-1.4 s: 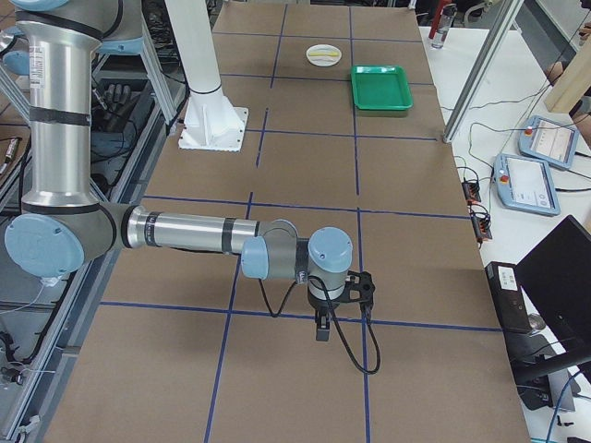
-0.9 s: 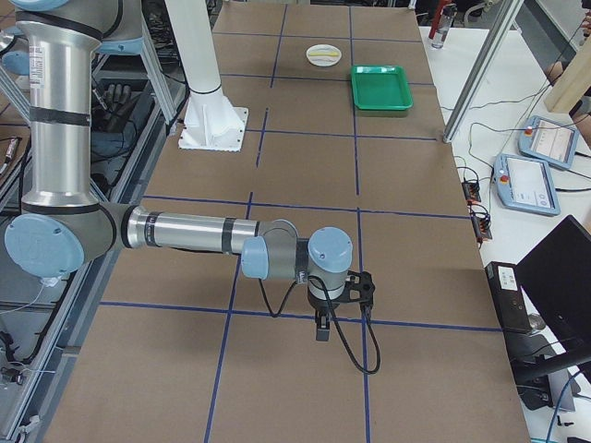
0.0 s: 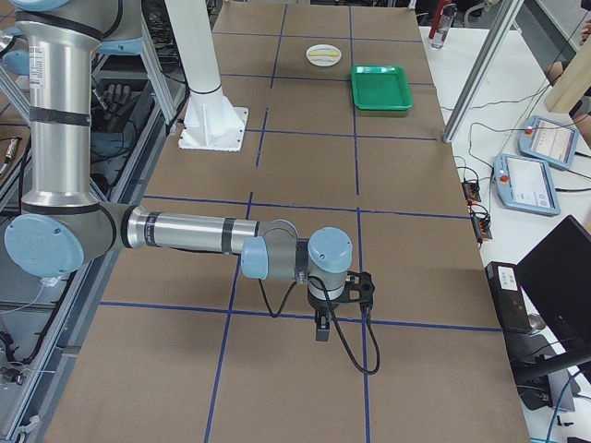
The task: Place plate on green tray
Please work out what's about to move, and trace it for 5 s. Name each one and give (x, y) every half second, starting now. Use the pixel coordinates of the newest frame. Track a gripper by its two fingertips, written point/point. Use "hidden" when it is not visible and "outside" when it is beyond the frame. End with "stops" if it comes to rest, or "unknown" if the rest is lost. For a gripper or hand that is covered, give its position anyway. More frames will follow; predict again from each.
white plate with cutlery: (323, 55) (323, 55) (323, 55) (323, 55) (323, 55) (323, 55) (322, 55) (323, 47) (325, 39) (337, 40) (354, 45)
right gripper: outside outside outside (326, 46)/(326, 42) (324, 49)/(324, 45) (324, 49)/(324, 46) (324, 48)/(324, 46) (325, 40)/(325, 38) (325, 31)/(325, 29) (336, 32)/(336, 30) (351, 37)/(351, 35)

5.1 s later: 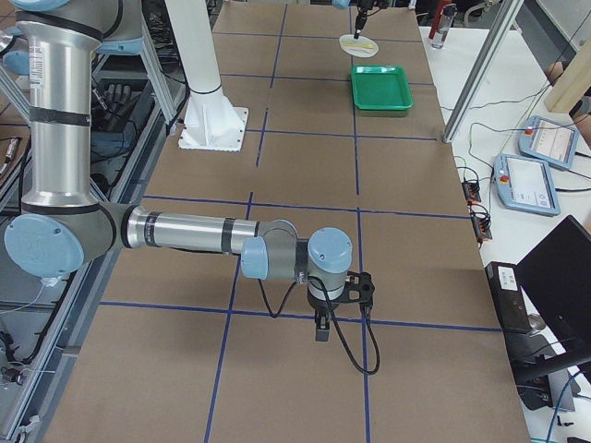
white plate with cutlery: (358, 46) (366, 60) (373, 73) (378, 83) (380, 87) stops
right gripper: (356, 39)/(356, 37) (362, 51)/(361, 49) (368, 64)/(367, 62) (372, 72)/(371, 70) (373, 75)/(372, 73) (375, 68)/(372, 66) (379, 58)/(371, 55) outside outside outside outside

